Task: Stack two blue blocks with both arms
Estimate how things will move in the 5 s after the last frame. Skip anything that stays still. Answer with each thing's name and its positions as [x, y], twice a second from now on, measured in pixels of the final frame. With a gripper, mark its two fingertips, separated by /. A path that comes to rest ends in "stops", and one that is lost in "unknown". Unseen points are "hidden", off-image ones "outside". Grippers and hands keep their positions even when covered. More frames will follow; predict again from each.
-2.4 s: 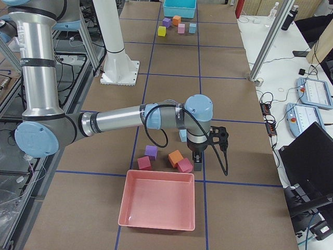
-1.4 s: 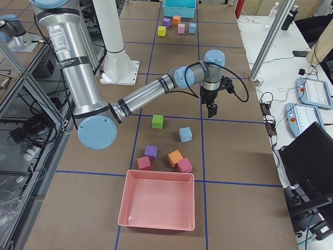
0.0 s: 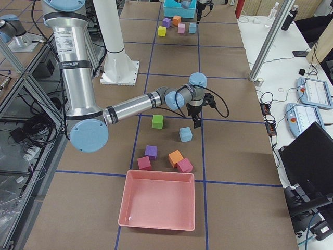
light blue block: [186, 134] [186, 134] [186, 134] [186, 134] [186, 134] [186, 135] [188, 120] [190, 101] [192, 85] [189, 77] [186, 72]
right gripper: [200, 126]/[196, 128] [197, 130]/[193, 132] [194, 134]/[190, 136] [193, 137]/[188, 139] [193, 139]/[188, 141] [193, 139]/[188, 141] [194, 123]/[190, 125] [195, 104]/[192, 106] [196, 86]/[194, 88] [193, 78]/[191, 81] [189, 72]/[188, 76]
left gripper: [199, 22]/[198, 24] [198, 23]/[197, 25] [197, 23]/[196, 25] [196, 24]/[195, 26] [196, 24]/[195, 26] [196, 24]/[195, 26] [195, 25]/[194, 27] [194, 26]/[192, 28] [193, 27]/[191, 29] [194, 26]/[192, 29] [195, 26]/[194, 28]

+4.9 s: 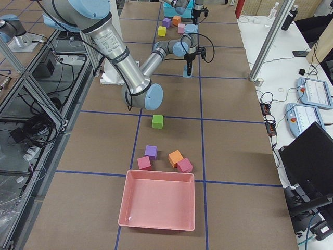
light blue block: [187, 72] [183, 72] [179, 73] [175, 73] stops
light blue block: [194, 28] [197, 28] [199, 29] [202, 30] [201, 34] [200, 37] hidden hidden hidden hidden hidden
right gripper: [190, 72]/[189, 76] [185, 73]/[185, 76] [181, 73]/[180, 77] [176, 73]/[176, 77] [179, 72]/[179, 76] [186, 74]/[185, 77] [200, 80]/[198, 83] [206, 85]/[204, 88] [208, 89]/[206, 91] stops
left gripper: [195, 26]/[194, 28] [197, 27]/[196, 29] [200, 28]/[199, 30] [202, 29]/[201, 31] [201, 33]/[200, 35] [197, 39]/[196, 42] [190, 48]/[189, 51] [183, 54]/[182, 57] [178, 58]/[178, 61] [176, 60]/[176, 63] [175, 61]/[174, 64]

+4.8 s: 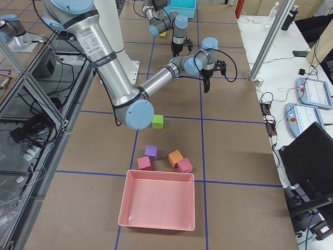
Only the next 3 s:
right gripper: [208, 90]/[206, 93] [208, 91]/[206, 93] [210, 92]/[208, 95] [222, 105]/[219, 108] [213, 122]/[212, 123] [205, 139]/[204, 138] [197, 155]/[197, 152]
left gripper: [175, 60]/[175, 64] [175, 61]/[174, 64] [174, 61]/[174, 64] [180, 49]/[180, 52] [180, 35]/[180, 38] [181, 21]/[180, 24] [181, 7]/[180, 9]

